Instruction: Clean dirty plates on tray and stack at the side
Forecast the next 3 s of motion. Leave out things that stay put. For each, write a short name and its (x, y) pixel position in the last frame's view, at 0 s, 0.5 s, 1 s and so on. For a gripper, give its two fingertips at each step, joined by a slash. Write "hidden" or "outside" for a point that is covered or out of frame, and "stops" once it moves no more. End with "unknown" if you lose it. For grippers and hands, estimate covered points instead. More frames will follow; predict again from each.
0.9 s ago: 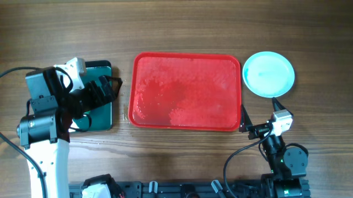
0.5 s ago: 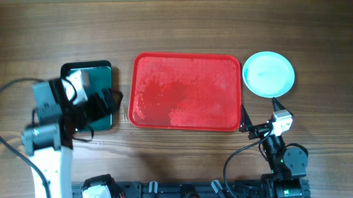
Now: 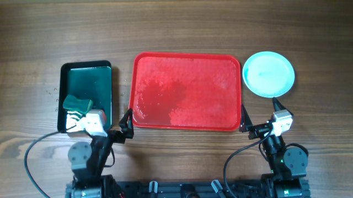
robot's left gripper: (105, 109)/(130, 111) (93, 107)/(121, 105) (93, 106)/(123, 107) (88, 107)/(118, 105) stops

